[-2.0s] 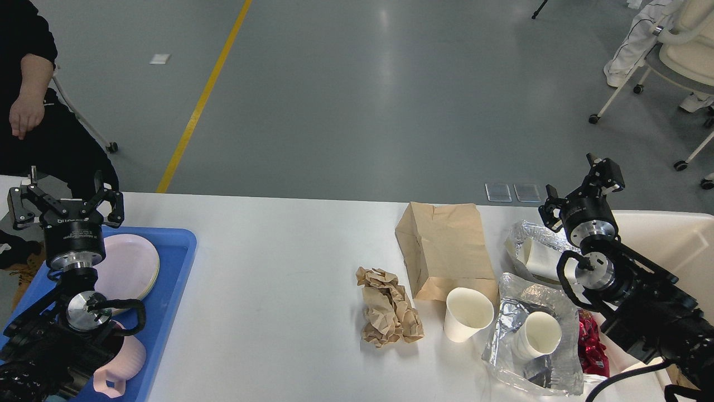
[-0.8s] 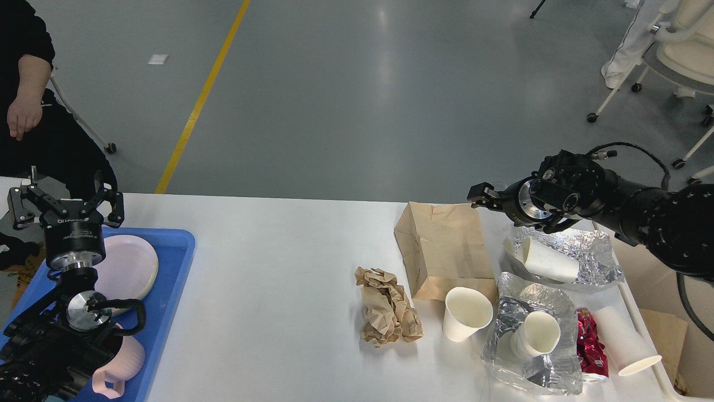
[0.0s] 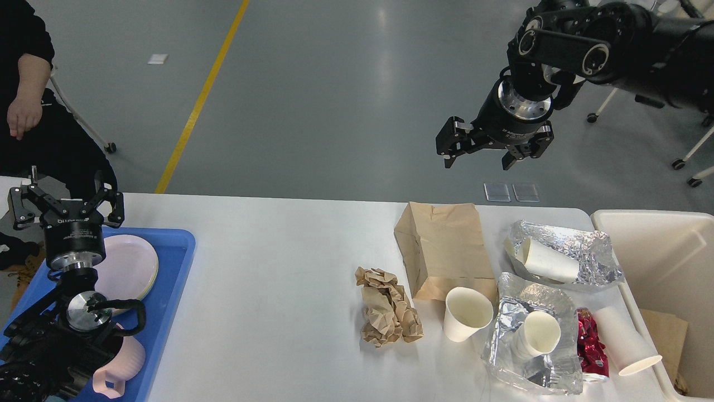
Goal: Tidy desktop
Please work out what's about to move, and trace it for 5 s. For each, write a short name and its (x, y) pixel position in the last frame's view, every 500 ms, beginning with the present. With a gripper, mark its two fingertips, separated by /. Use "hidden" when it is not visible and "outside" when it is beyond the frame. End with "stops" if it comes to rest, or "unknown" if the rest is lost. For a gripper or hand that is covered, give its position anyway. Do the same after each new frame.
flat brown paper bag: (447, 252) (447, 252) (447, 252) (448, 252) (439, 231) (457, 150) (475, 68) (642, 104) (700, 234) (676, 320) (669, 333)
robot's right gripper: (449, 170)/(501, 172) (431, 196)/(479, 197) (404, 247)/(446, 249) (433, 253)/(434, 253) (415, 241)/(415, 241) (409, 151)/(409, 151) (458, 46)/(458, 46) (628, 57)/(628, 57) outside (705, 222)/outside (526, 191)/(563, 216)

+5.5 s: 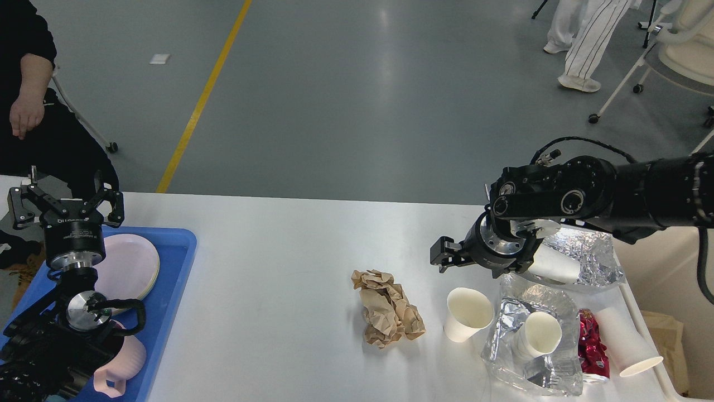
white paper cup: (466, 314) (466, 314) (466, 314) (466, 314) (466, 302) (471, 230) (487, 144) hidden hidden hidden hidden
robot's right gripper: (440, 264)/(488, 270) (441, 278)/(490, 279) (413, 312)/(462, 309) (417, 317)/(459, 317) (440, 326)/(440, 326) (437, 286)/(437, 286) (462, 144)/(462, 144) (627, 118)/(627, 118) (688, 265)/outside (667, 234)/(712, 267) (523, 165)/(576, 174)

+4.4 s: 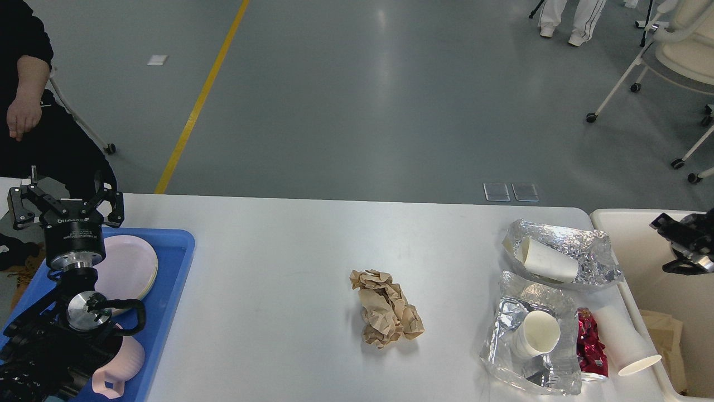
crumpled brown paper: (387, 309) (387, 309) (387, 309) (387, 309) (387, 309) (387, 309) (386, 313) (396, 307) (450, 180) (574, 144) (645, 266)
robot's right gripper: (668, 251)/(709, 286) (547, 165)/(599, 177) (422, 205)/(478, 196) (399, 302)/(451, 297) (374, 331)/(422, 331) (358, 314)/(404, 321) (383, 321)/(383, 321) (392, 331)/(392, 331) (425, 235)/(425, 235) (528, 129)/(528, 129) (664, 245)/(691, 272)

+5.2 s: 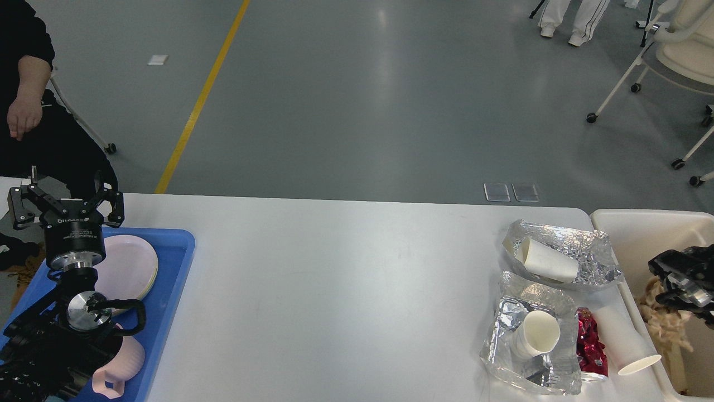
aluminium foil tray: (533, 335) (533, 335) (533, 335) (533, 335) (533, 335) (533, 335) (533, 335) (534, 332) (537, 319) (540, 295) (548, 251)
white paper cup: (537, 336) (537, 336) (537, 336) (537, 336) (537, 336) (537, 336) (537, 336) (538, 334) (541, 324) (547, 299) (562, 256)
robot's right gripper: (664, 272)/(702, 309) (633, 248)/(670, 284) (501, 158)/(544, 182) (436, 153)/(491, 161) (410, 273)/(459, 276) (423, 308)/(471, 313) (451, 322)/(491, 329) (489, 338)/(489, 338) (487, 339)/(487, 339) (485, 318)/(485, 318) (502, 262)/(502, 262)

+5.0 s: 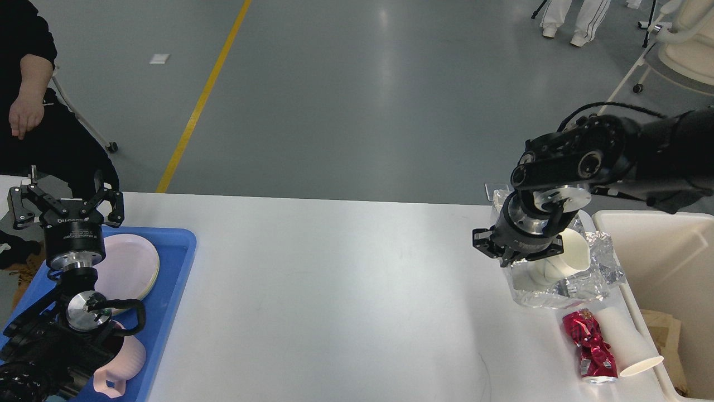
aluminium foil tray: (547, 252) (602, 192) (686, 239) (700, 302) (683, 349) (685, 369) stops
white paper cup: (561, 257) (629, 207) (702, 268) (700, 333) hidden hidden hidden hidden hidden hidden hidden
robot's right gripper: (501, 263)/(501, 263) (547, 199)/(547, 199) (642, 208)/(642, 208) (694, 236)/outside (688, 248)/outside (617, 171)/(660, 200) (511, 136)/(563, 154) (495, 145)/(547, 167) (543, 230)/(588, 256) (570, 255)/(611, 284) (575, 263)/(614, 292)

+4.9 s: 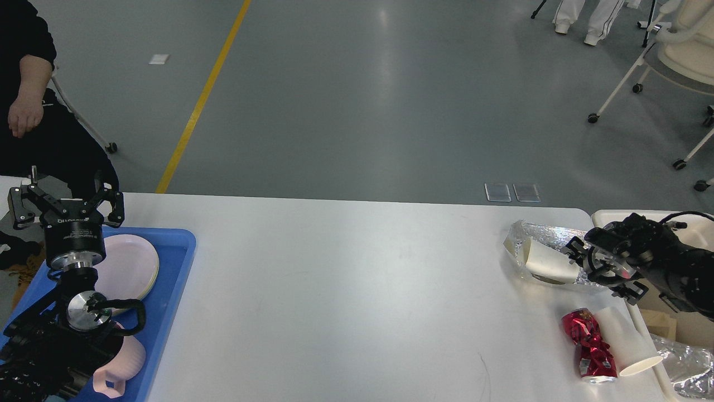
crinkled aluminium foil tray: (563, 255) (547, 248) (545, 247) (544, 247) (544, 247) (543, 247) (528, 253) (520, 253) (521, 220) (548, 149) (627, 147)
white paper cup: (550, 261) (554, 247) (533, 244) (530, 243) (531, 243) (530, 244) (517, 255) (511, 258) (513, 223) (541, 150) (617, 152)
robot's right gripper: (572, 262)/(611, 291) (587, 273)/(625, 303) (587, 274)/(624, 304) (588, 272)/(618, 297) (580, 277)/(597, 291) (580, 280)/(592, 290) (572, 283)/(572, 283) (566, 284)/(566, 284) (567, 259)/(567, 259) (592, 186)/(592, 186) (660, 166)/(660, 166)

